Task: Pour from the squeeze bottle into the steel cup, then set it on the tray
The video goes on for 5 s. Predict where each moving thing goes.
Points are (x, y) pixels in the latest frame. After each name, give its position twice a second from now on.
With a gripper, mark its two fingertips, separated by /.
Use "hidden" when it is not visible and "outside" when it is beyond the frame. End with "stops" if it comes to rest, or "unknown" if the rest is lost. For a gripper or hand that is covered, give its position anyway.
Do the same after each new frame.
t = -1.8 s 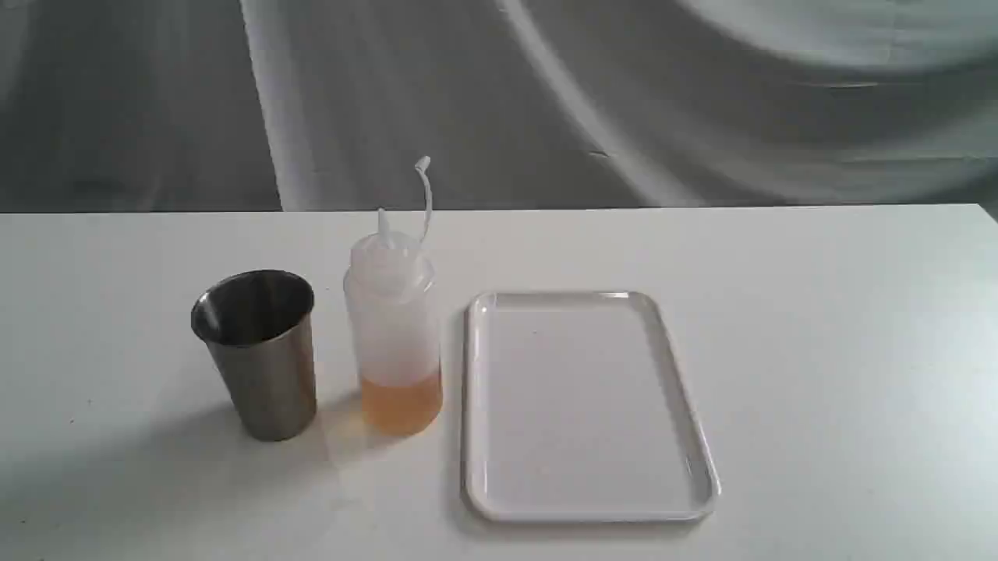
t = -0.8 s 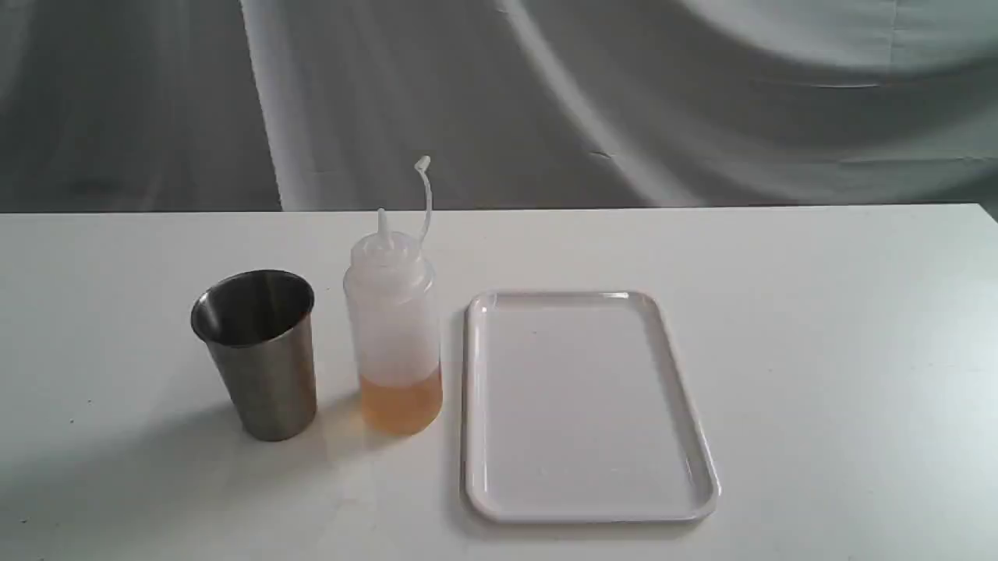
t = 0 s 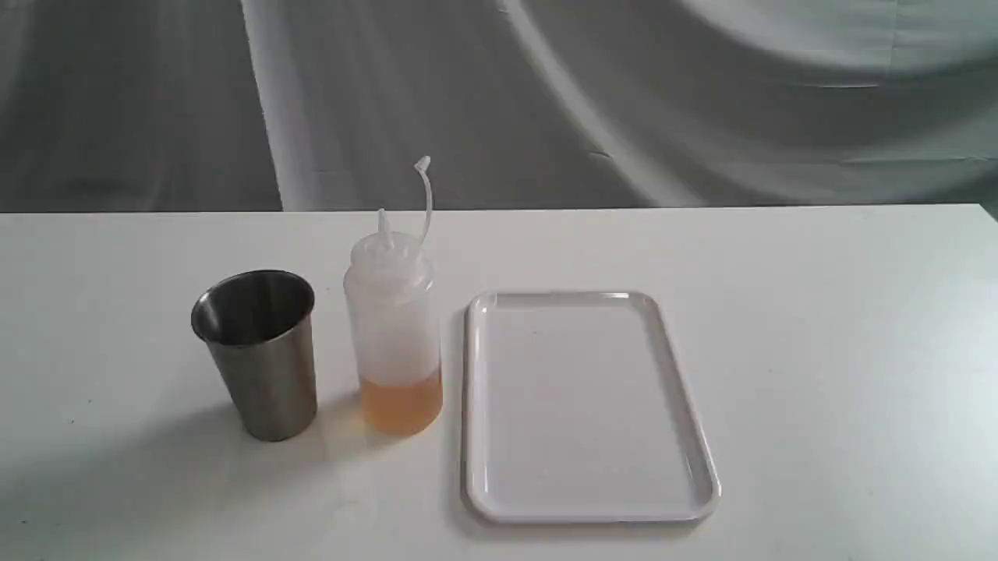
robot's right gripper: outside outside (740, 134)/(740, 134) (536, 239)/(536, 239) (463, 329)/(463, 329) (450, 370)/(450, 370) (418, 391)/(478, 344) (403, 399)/(489, 333) (378, 391)/(461, 334) (360, 381)/(442, 328) (362, 382)/(442, 329)

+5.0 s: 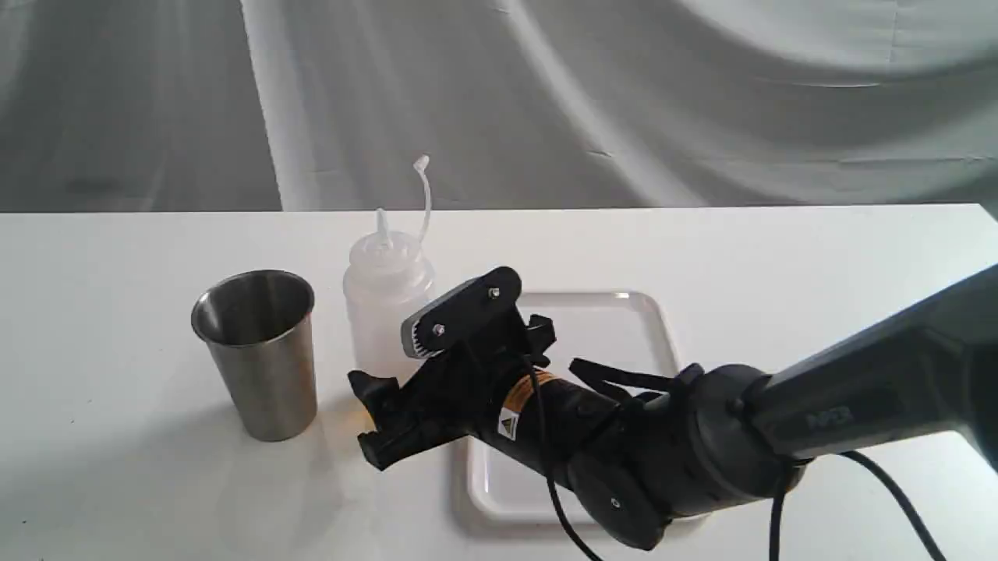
translucent squeeze bottle with amber liquid: (395, 332) (395, 332) (395, 332) (395, 332) (398, 332) (405, 326) (416, 253) (427, 180) (401, 204) (388, 215) (394, 226)
robot's right gripper: (362, 382)/(442, 329) (371, 374)/(460, 320) (362, 375)/(449, 321) (353, 374)/(438, 321) (361, 369)/(431, 326) (367, 357)/(436, 317) (377, 290)/(449, 238) (404, 237)/(471, 168) (382, 284)/(423, 201) (418, 272)/(439, 186) (430, 250)/(426, 161)

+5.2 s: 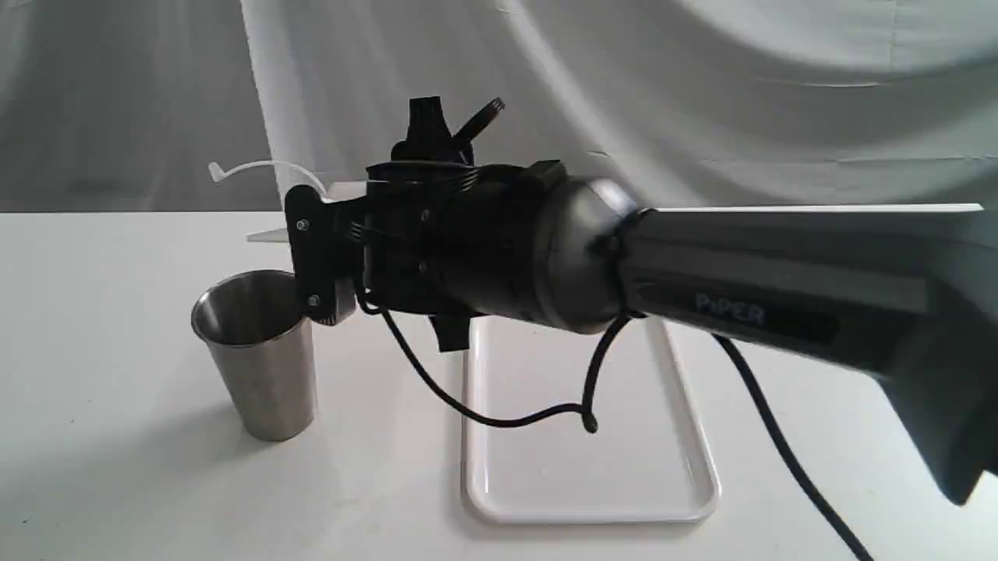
translucent squeeze bottle with amber liquid: (398, 234) (402, 234) (397, 229) (398, 226) (403, 208) (402, 185) (404, 180) (403, 183) stops
robot's right gripper: (446, 266)/(435, 179) (449, 263)/(434, 178) (440, 252)/(421, 168) (435, 256)/(408, 176) (448, 233)/(409, 160) (446, 196)/(395, 129) (449, 196)/(398, 130) (445, 200)/(392, 136) stops

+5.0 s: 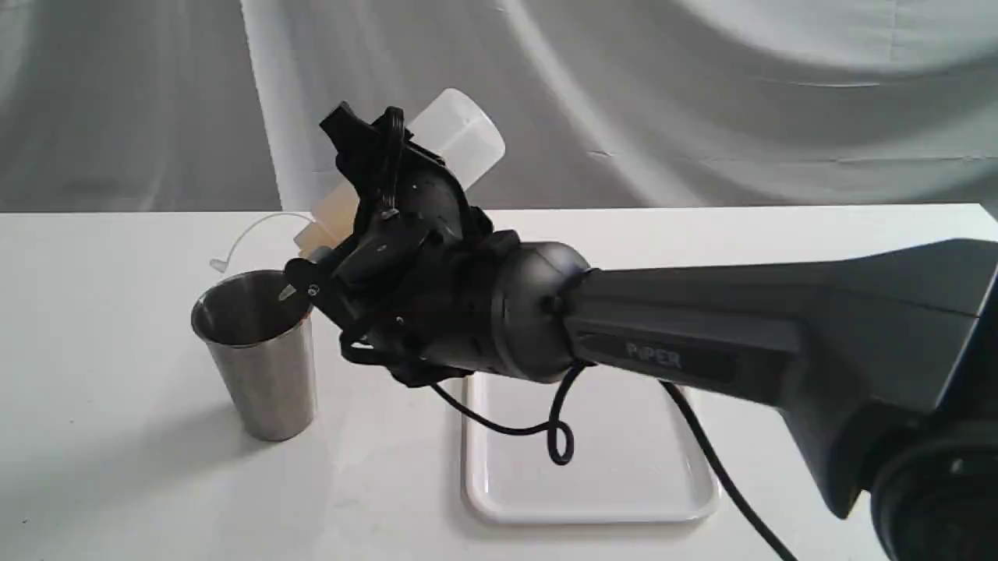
translucent squeeze bottle with amber liquid: (401, 187) (401, 187) (401, 182) (401, 185) (403, 200) (408, 207) (453, 179) (565, 136) (647, 139) (632, 127) (612, 125)
robot's right gripper: (444, 198)/(387, 137) (444, 198)/(387, 137) (444, 198)/(387, 137) (445, 209)/(411, 134) (414, 226)/(431, 143) (387, 241)/(446, 180) (420, 200)/(503, 167) (522, 182)/(617, 159) (592, 183)/(693, 162) (584, 178)/(682, 158) (599, 191)/(691, 159)

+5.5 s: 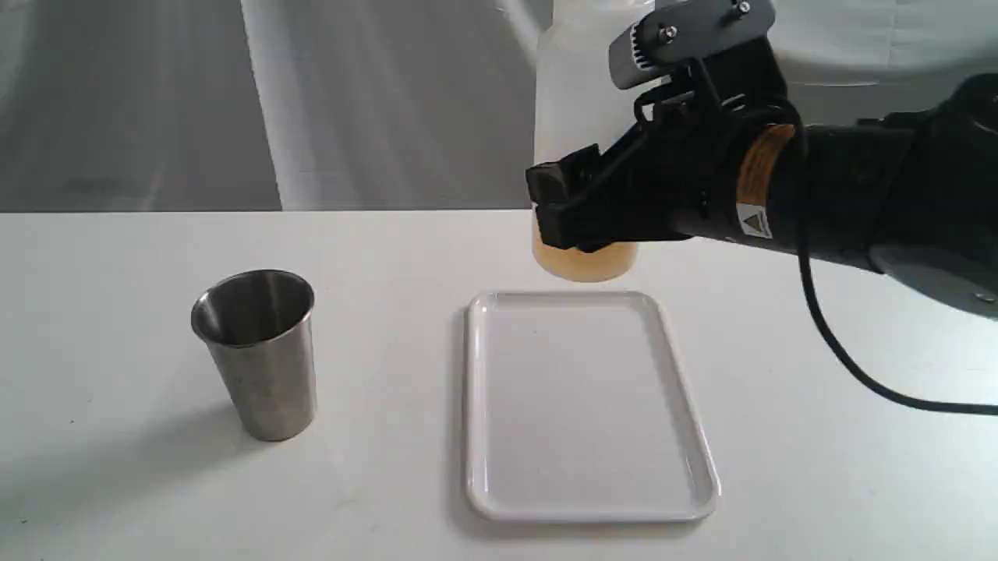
translucent squeeze bottle with amber liquid: (591, 123) (560, 154) (561, 225) (563, 296) (566, 306) (569, 307) (569, 316) (572, 320) stops
robot's right gripper: (535, 177)/(618, 145) (503, 224)/(576, 188) (527, 287)/(594, 255) (521, 334)/(584, 299) (530, 336)/(594, 301) (531, 336)/(594, 301) (538, 353)/(600, 317) (533, 356)/(605, 314) (531, 327)/(612, 289) (538, 230)/(629, 197) (552, 146)/(653, 114)

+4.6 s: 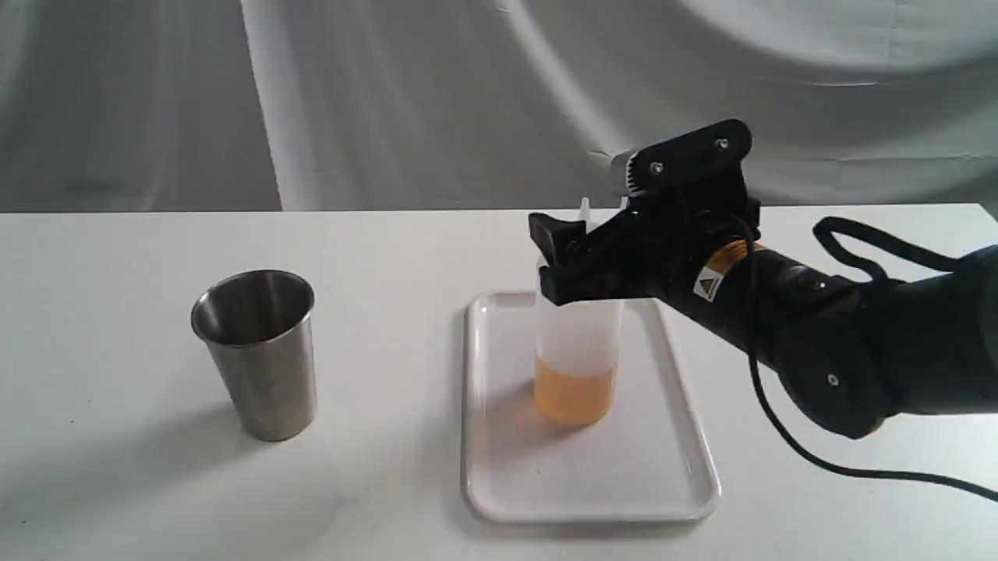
robot's right gripper: (539, 225)/(631, 192) (558, 127)/(662, 95) (697, 9)/outside outside outside outside outside outside outside outside outside

